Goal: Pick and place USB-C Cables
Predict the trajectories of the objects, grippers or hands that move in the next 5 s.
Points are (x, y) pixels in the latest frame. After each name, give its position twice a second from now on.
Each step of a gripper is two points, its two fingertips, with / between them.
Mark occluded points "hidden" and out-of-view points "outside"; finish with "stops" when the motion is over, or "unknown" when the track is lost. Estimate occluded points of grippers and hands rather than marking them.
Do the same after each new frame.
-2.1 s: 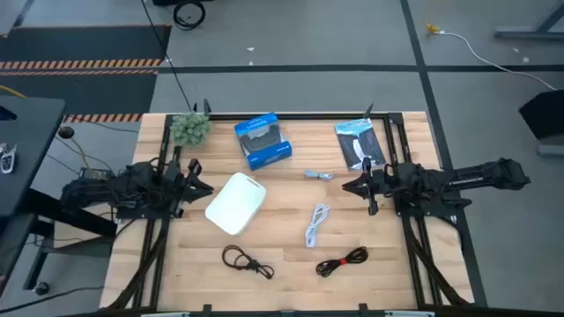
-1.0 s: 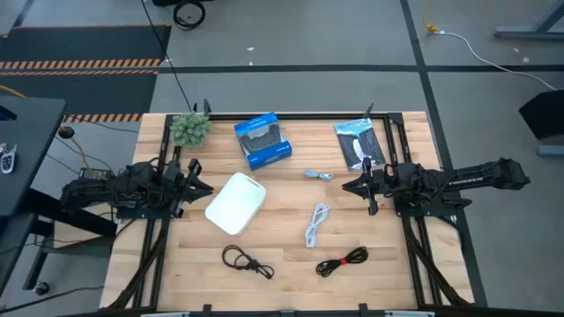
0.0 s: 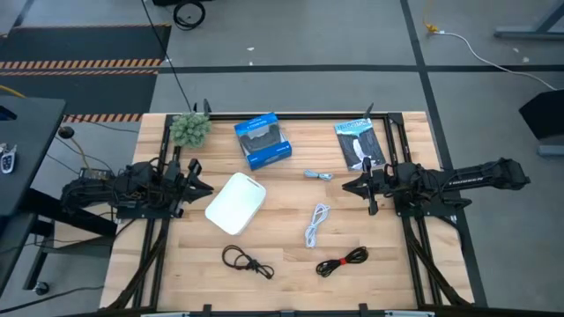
small light blue cable: (318, 175) (318, 175) (318, 175) (318, 175) (318, 175) hidden hidden hidden hidden (275, 177) (262, 181)
robot's right gripper: (342, 187)/(342, 185) (343, 179)/(344, 176) (341, 159)/(342, 156) (326, 168)/(326, 166) (323, 180)/(323, 177) (316, 182)/(317, 174) (314, 176)/(316, 168) (315, 172)/(315, 170) (298, 172)/(298, 171) (270, 180)/(270, 178) (258, 186)/(258, 184)

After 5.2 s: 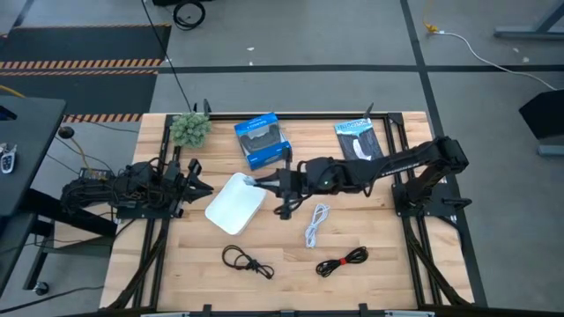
small light blue cable: (256, 182) (231, 197) (233, 202) (241, 205) (247, 208) (249, 210) (249, 210) (249, 210) (249, 210) (249, 210) hidden
white coiled cable: (316, 225) (316, 225) (316, 225) (316, 225) (316, 225) (316, 225) (316, 225) (299, 224) (282, 224) (260, 220) (239, 210)
robot's right gripper: (254, 183)/(254, 182) (227, 196)/(226, 194) (230, 210)/(230, 208) (240, 208)/(238, 206) (247, 212)/(242, 205) (297, 227)/(290, 219) (320, 226)/(311, 216) (318, 225)/(315, 221) (305, 222)/(304, 221) (261, 222)/(260, 221) (237, 211)/(237, 209)

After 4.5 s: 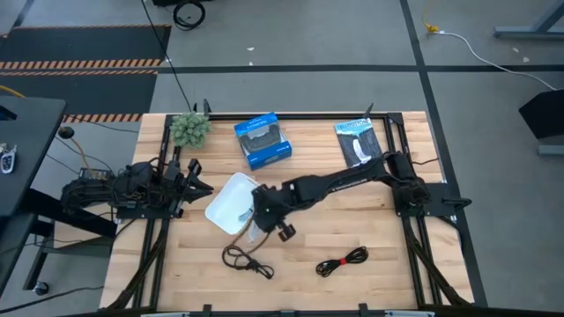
white coiled cable: (260, 220) (239, 210) (230, 209) (236, 207) (241, 207) stops
robot's right gripper: (261, 222)/(260, 221) (237, 211)/(237, 209) (232, 204)/(231, 203) (244, 201)/(242, 196) (244, 205)/(241, 197) (264, 228)/(260, 219) (290, 246)/(287, 237) (306, 260)/(304, 250) (316, 252)/(316, 241) (338, 241)/(338, 232) (349, 253)/(349, 245)

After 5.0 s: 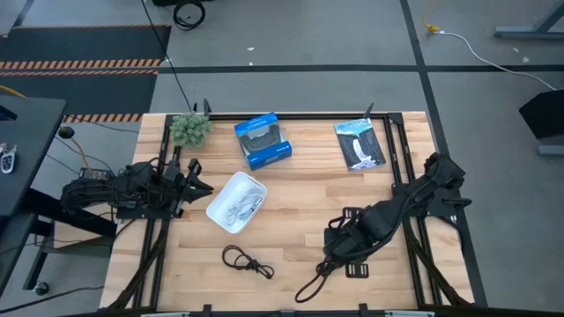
robot's right gripper: (349, 253)/(349, 245) (350, 257)/(350, 249) (348, 264)/(347, 256) (346, 265)/(345, 256) (344, 268)/(341, 255) (344, 269)/(341, 256) (341, 268)/(338, 257) (332, 275)/(329, 264) (340, 269)/(337, 257) (347, 267)/(345, 255) (345, 269)/(342, 258)

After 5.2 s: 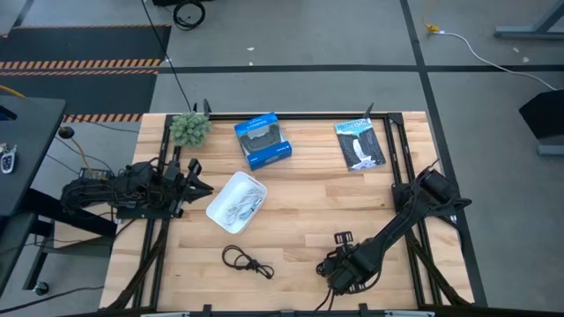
black cable with red strap: (342, 262) (342, 262) (341, 261) (332, 256) (315, 248) (296, 238) (272, 225) (249, 212) (242, 210) (239, 210) (237, 210)
robot's right gripper: (344, 268)/(342, 258) (344, 267)/(342, 260) (343, 265)/(342, 262) (335, 260)/(335, 257) (321, 252)/(321, 248) (302, 241)/(302, 238) (281, 229)/(281, 226) (254, 216)/(255, 212) (237, 207)/(237, 204) (240, 200)/(240, 196) (232, 208)/(231, 205)

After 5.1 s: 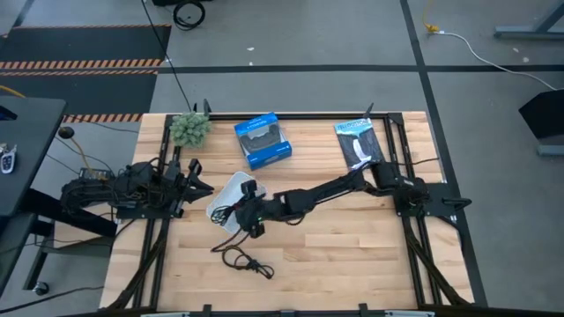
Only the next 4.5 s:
robot's right gripper: (235, 208)/(234, 205) (236, 204)/(235, 201) (244, 208)/(243, 206) (249, 211)/(247, 208) (245, 214)/(242, 205) (237, 244)/(239, 233) (230, 268)/(232, 255) (241, 267)/(243, 254) (261, 248)/(262, 235) (309, 198)/(313, 185)

